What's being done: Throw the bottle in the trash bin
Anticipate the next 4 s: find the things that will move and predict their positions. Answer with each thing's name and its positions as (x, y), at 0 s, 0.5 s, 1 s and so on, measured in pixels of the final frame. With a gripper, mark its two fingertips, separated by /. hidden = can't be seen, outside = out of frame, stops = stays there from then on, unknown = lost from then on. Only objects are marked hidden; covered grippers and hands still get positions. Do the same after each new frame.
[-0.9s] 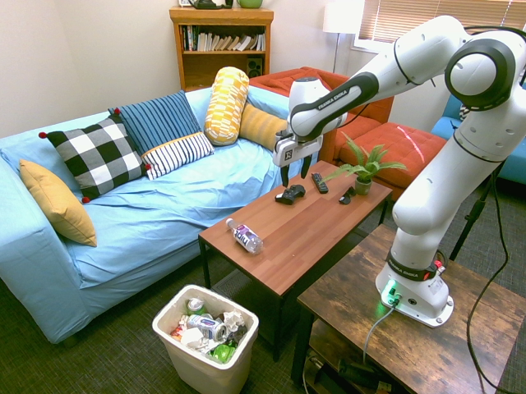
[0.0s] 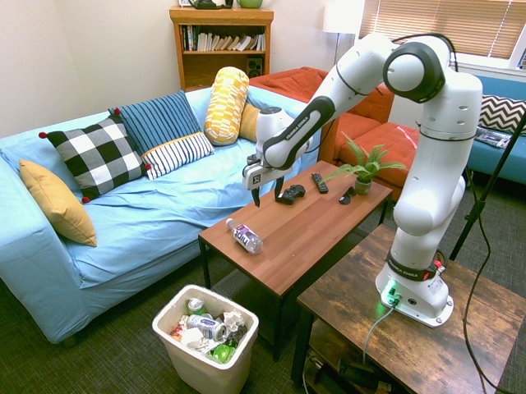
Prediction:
clear plastic bottle with purple label: (245, 236) (245, 236) (245, 236) (247, 236) (241, 245) (230, 262) (225, 286) (224, 301) (222, 303)
robot gripper: (257, 207)/(276, 199) (245, 222)/(263, 213) (239, 237)/(256, 227) (239, 242)/(254, 232) (233, 251)/(246, 241) (223, 268)/(233, 256) (218, 292)/(226, 279) (217, 311)/(226, 293) (214, 315)/(225, 293)

